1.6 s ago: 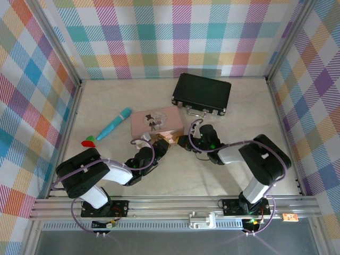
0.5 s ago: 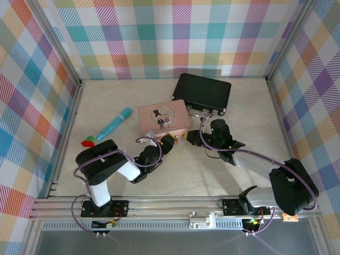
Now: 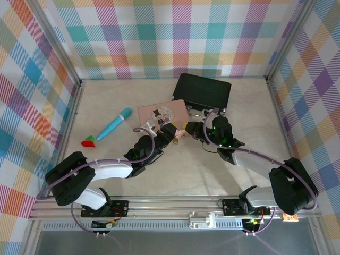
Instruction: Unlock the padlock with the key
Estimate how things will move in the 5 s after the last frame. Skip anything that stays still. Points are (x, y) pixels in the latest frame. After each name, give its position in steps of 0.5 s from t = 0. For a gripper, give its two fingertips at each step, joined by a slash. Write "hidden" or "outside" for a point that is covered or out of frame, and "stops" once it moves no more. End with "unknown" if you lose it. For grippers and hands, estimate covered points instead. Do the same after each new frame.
small silver key: (182, 126) (181, 124) (181, 123) (189, 116) (185, 123) (185, 123) (185, 123) (185, 123) (185, 123) (187, 124) (190, 127)
robot's left gripper: (172, 128)/(175, 124) (176, 128)/(178, 124) (177, 122)/(177, 122) (176, 115)/(177, 115) (185, 118)/(185, 118) (185, 119)/(185, 119) (185, 118)/(185, 118) (185, 118)/(185, 118) (186, 117)/(186, 117) (185, 116)/(187, 116) (160, 127)/(167, 124)
robot's right gripper: (184, 126)/(184, 126) (184, 121)/(184, 121) (184, 122)/(184, 122) (191, 117)/(194, 118) (188, 123)/(190, 123) (187, 124)/(189, 123) (188, 125)/(189, 125) (188, 124)/(188, 124) (187, 123)/(187, 123) (187, 123)/(187, 123) (193, 129)/(193, 129)

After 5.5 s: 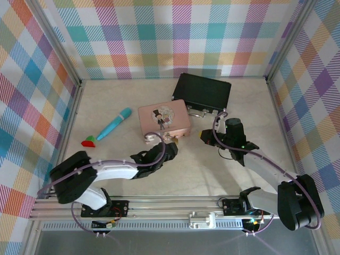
pink tin box: (165, 121) (165, 121) (160, 121) (156, 121) (159, 120) (165, 119) (169, 119) (171, 120) stops
small brass padlock: (175, 140) (175, 140) hidden hidden hidden hidden (172, 134) stops
small silver key: (198, 134) (198, 134) (197, 136) (195, 138) (190, 138) (183, 139) (179, 139) stops
robot's left gripper: (164, 147)/(174, 145) (170, 145)/(179, 141) (173, 140)/(177, 139) (167, 140)/(168, 139) (167, 137)/(168, 136) (171, 134)/(171, 133) (172, 136)/(173, 135) (174, 135)/(174, 135) stops
robot's right gripper: (200, 134)/(200, 134) (200, 134)/(200, 134) (200, 134)/(200, 134) (198, 137)/(198, 137) (185, 146)/(185, 146) (182, 143)/(182, 143) stops

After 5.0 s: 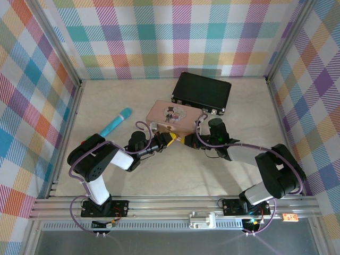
pink tin box: (173, 119) (173, 118) (172, 117) (172, 117) (168, 121) (162, 124) (157, 120) (156, 118) stops
small brass padlock: (174, 135) (173, 135) (175, 134) (176, 134) (168, 138) (159, 141) (162, 138) (165, 136) stops
small silver key: (179, 139) (178, 139) (180, 136) (182, 135) (184, 135) (184, 134) (181, 124) (182, 121) (185, 126) (182, 123) (177, 118)
robot's left gripper: (175, 137)/(176, 136) (174, 138)/(175, 137) (175, 137)/(176, 136) (178, 136)/(179, 135) (169, 140)/(169, 139) (161, 144)/(161, 143) (164, 144)/(164, 143) (168, 139)/(171, 137) (161, 135)/(165, 130) (160, 131)/(166, 126) (173, 122)/(176, 118)
robot's right gripper: (182, 141)/(182, 141) (181, 141)/(181, 141) (182, 137)/(182, 137) (182, 132)/(182, 132) (187, 136)/(187, 136) (186, 137)/(186, 137) (178, 123)/(178, 123) (184, 119)/(184, 119) (188, 128)/(188, 128) (182, 122)/(182, 122) (179, 118)/(179, 118)

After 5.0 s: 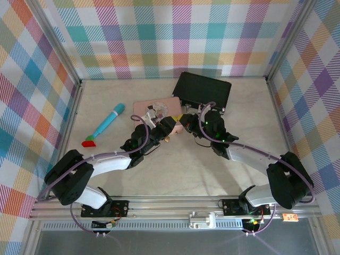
small silver key: (177, 118) (177, 118) (177, 118) (179, 119) (181, 123) (179, 128) (178, 129) (177, 129) (177, 130) (176, 130) (182, 131)
robot's left gripper: (173, 122)/(176, 118) (174, 120)/(176, 117) (175, 118)/(176, 118) (175, 116)/(175, 115) (179, 120)/(179, 120) (175, 126)/(175, 126) (177, 126)/(177, 126) (178, 124)/(178, 124) (178, 127)/(178, 127) (176, 126)/(178, 127) (150, 133)/(160, 129)
robot's right gripper: (179, 118)/(179, 118) (179, 117)/(179, 117) (179, 117)/(179, 117) (184, 117)/(187, 120) (183, 126)/(185, 125) (182, 127)/(183, 127) (181, 127)/(181, 127) (179, 130)/(179, 129) (179, 131)/(179, 130) (179, 131)/(179, 131) (185, 132)/(185, 132)

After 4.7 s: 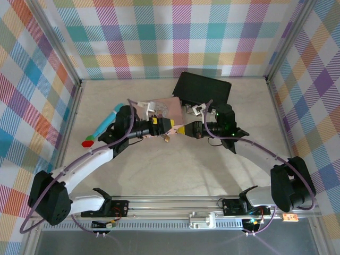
small brass padlock: (166, 138) (166, 138) hidden hidden hidden (160, 133) (163, 132) (166, 131) stops
small silver key: (176, 130) (186, 132) (187, 130) (188, 130) (188, 133) (184, 137) (178, 139) (175, 139) stops
robot's left gripper: (165, 121)/(173, 122) (153, 140)/(163, 135) (160, 140)/(171, 136) (162, 139)/(170, 136) (164, 135)/(165, 135) (163, 137)/(164, 137) (166, 136)/(167, 135) stops
robot's right gripper: (180, 130)/(180, 130) (188, 133)/(188, 133) (190, 131)/(190, 131) (190, 131)/(190, 131) (190, 131)/(190, 131) (187, 138)/(187, 138) (179, 143)/(179, 143) (178, 141)/(178, 141) stops

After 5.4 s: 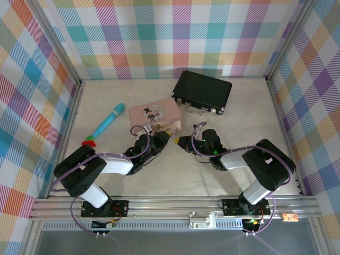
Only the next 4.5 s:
small brass padlock: (166, 131) (166, 130) (166, 130) (166, 129) (167, 128) (167, 127) (168, 126) (168, 124) (166, 123) (165, 124)
small silver key: (173, 140) (173, 138) (172, 137) (173, 135) (173, 134) (172, 133) (172, 131) (171, 128) stops
robot's left gripper: (169, 134)/(169, 133) (169, 134)/(169, 133) (169, 134)/(169, 133) (169, 133)/(170, 132) (170, 132)/(171, 131) (169, 132)/(170, 131) (171, 130)/(172, 129) (170, 127)/(171, 127) (168, 124)/(168, 123) (167, 125)/(167, 125)
robot's right gripper: (176, 141)/(176, 141) (175, 140)/(175, 140) (175, 139)/(175, 139) (175, 137)/(175, 137) (175, 137)/(175, 137) (174, 136)/(174, 136) (173, 133)/(173, 133) (172, 130)/(172, 130) (169, 127)/(169, 127) (168, 128)/(168, 129)

